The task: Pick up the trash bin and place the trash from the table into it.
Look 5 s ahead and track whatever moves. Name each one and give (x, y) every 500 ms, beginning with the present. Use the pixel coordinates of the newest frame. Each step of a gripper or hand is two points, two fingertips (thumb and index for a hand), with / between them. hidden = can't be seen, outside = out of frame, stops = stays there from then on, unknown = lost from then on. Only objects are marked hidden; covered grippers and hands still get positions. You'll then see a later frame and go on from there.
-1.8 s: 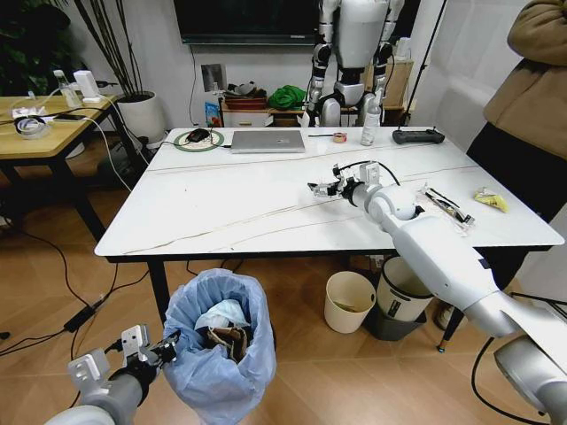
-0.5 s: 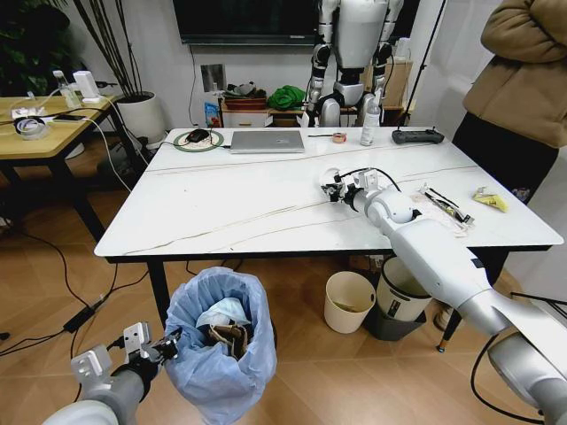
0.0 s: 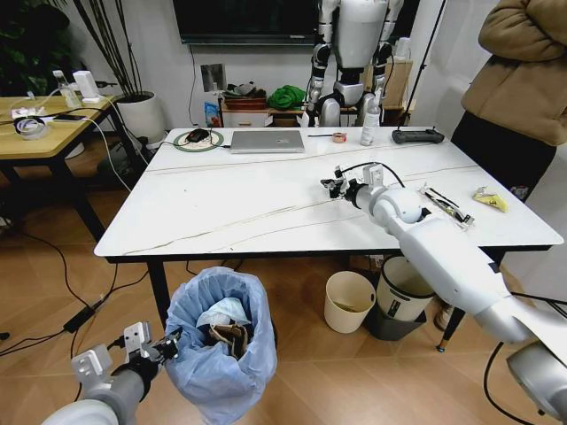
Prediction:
white plastic cup: (330, 178) (296, 197) (226, 251) (216, 305) (215, 320) stops
crumpled white tissue: (368, 182) (368, 182) (368, 182) (368, 182) (368, 182) (368, 182) (367, 181) (366, 181) (362, 179) (359, 174) (300, 169)
robot's right gripper: (324, 182)/(324, 182) (287, 201)/(287, 201) (216, 258)/(216, 258) (205, 290)/(205, 290) (258, 223)/(244, 231) (372, 172)/(343, 178) (378, 167)/(352, 174) (381, 176)/(355, 183) (375, 177)/(361, 181) (367, 179)/(366, 180) (313, 173)/(313, 173)

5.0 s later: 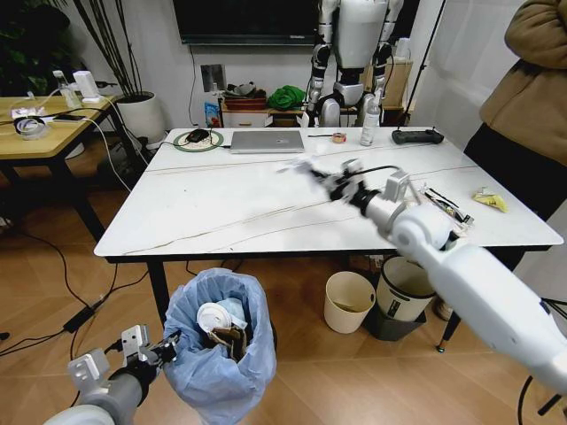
crumpled white tissue: (300, 169) (218, 255) (206, 284) (210, 298) (213, 311) (212, 315) (219, 311) stops
robot's right gripper: (313, 173)/(313, 173) (226, 256)/(226, 256) (227, 289)/(226, 289) (226, 297)/(224, 299) (234, 286)/(218, 305) (244, 279)/(218, 308) (260, 279)/(234, 307) (282, 249)/(254, 269) (373, 197)/(344, 199) (459, 227)/(424, 227) (492, 247)/(453, 243)

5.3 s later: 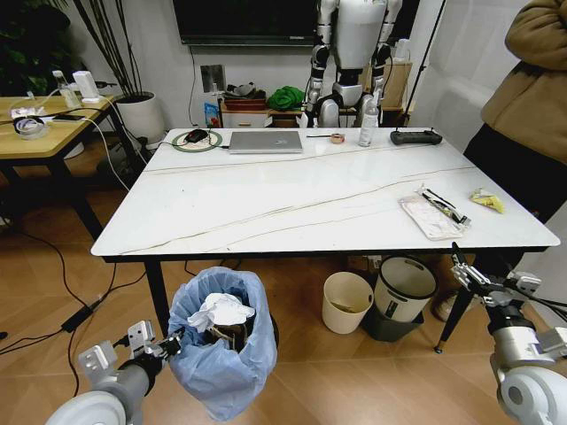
flat pale pink package: (431, 217) (397, 216) (369, 216) (357, 216) (346, 216) stops
long black and white wrapper: (444, 205) (411, 205) (384, 205) (373, 205) (361, 205) stops
robot's left gripper: (182, 330)/(183, 330) (183, 331)/(183, 331) (184, 333)/(184, 333) (184, 336)/(184, 336) (177, 339)/(178, 339) (174, 339)/(174, 338) stops
robot's right gripper: (494, 255)/(458, 247) (490, 259)/(455, 251) (490, 259)/(455, 252) (482, 250)/(446, 245) (413, 221)/(378, 230) (374, 227)/(344, 242) (372, 218)/(343, 232) (369, 217)/(342, 231) (367, 215)/(340, 229) (363, 213)/(340, 224) (354, 216)/(347, 220)

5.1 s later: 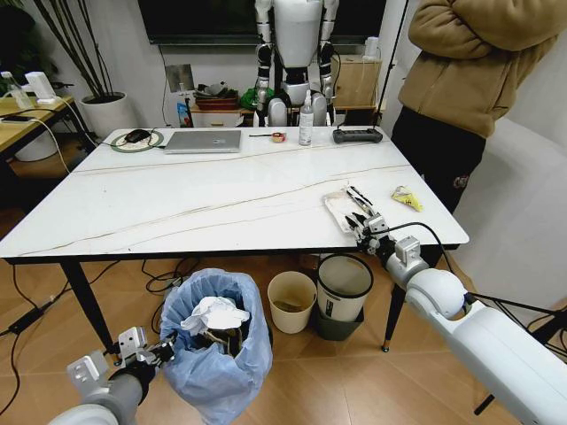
flat pale pink package: (346, 212) (336, 212) (285, 209) (232, 265) (213, 273) (205, 281) (212, 289) (218, 297) (220, 303) (216, 310) (218, 300)
robot's left gripper: (175, 334)/(175, 334) (176, 335)/(176, 334) (175, 336)/(176, 336) (177, 337)/(177, 337) (178, 334)/(178, 334) (180, 328)/(180, 328) (181, 330)/(181, 330) (181, 328)/(181, 328) (178, 327)/(179, 327) (179, 324)/(179, 324) (180, 323)/(180, 323)
robot's right gripper: (353, 218)/(350, 219) (349, 220)/(349, 220) (305, 219)/(305, 219) (260, 272)/(260, 272) (230, 277)/(230, 277) (233, 286)/(233, 286) (238, 293)/(238, 293) (242, 299)/(242, 299) (250, 308)/(250, 308) (243, 318)/(243, 319) (245, 304)/(244, 305)

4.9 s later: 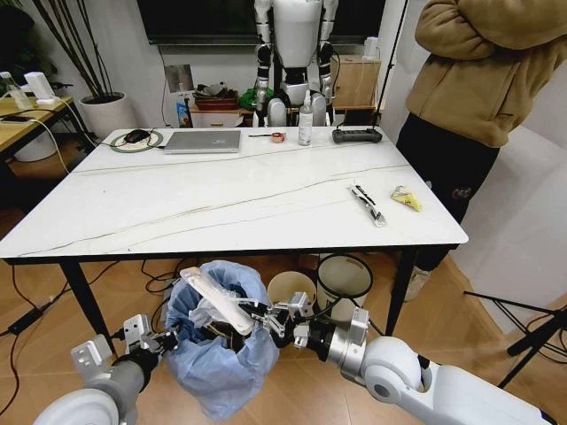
long black and white wrapper: (368, 205) (368, 205) (368, 205) (368, 205) (368, 205) (368, 205) (368, 205) (368, 205) (368, 204) (368, 204) (355, 206)
robot's right gripper: (244, 307)/(244, 307) (245, 305)/(245, 305) (251, 300)/(243, 309) (260, 291)/(241, 315) (275, 262)/(251, 287) (346, 198)/(318, 205) (390, 199)/(360, 202) (387, 207)/(360, 211) (385, 208)/(358, 212) (379, 208)/(362, 210) (371, 211)/(369, 211)

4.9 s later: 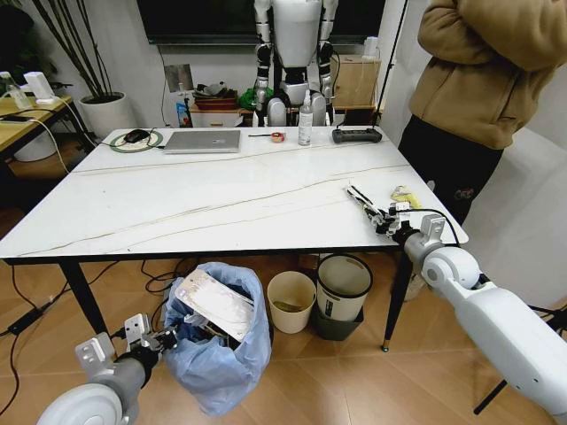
long black and white wrapper: (365, 204) (313, 215) (260, 227) (232, 242) (219, 260) (206, 277) (214, 281) (217, 282) (219, 284) stops
human hand on the right: outside outside (499, 198)/(506, 202) (507, 202)/(514, 205) (521, 207)/(529, 210) (535, 212)/(543, 215) (531, 210)/(539, 213) (530, 207)/(539, 209) stops
robot's right gripper: (373, 211)/(368, 211) (350, 205)/(350, 205) (269, 242)/(269, 242) (239, 263)/(239, 263) (225, 284)/(225, 284) (222, 290)/(221, 291) (228, 286)/(220, 293) (233, 284)/(221, 294) (258, 250)/(236, 264) (325, 179)/(296, 184) (393, 172)/(365, 176)

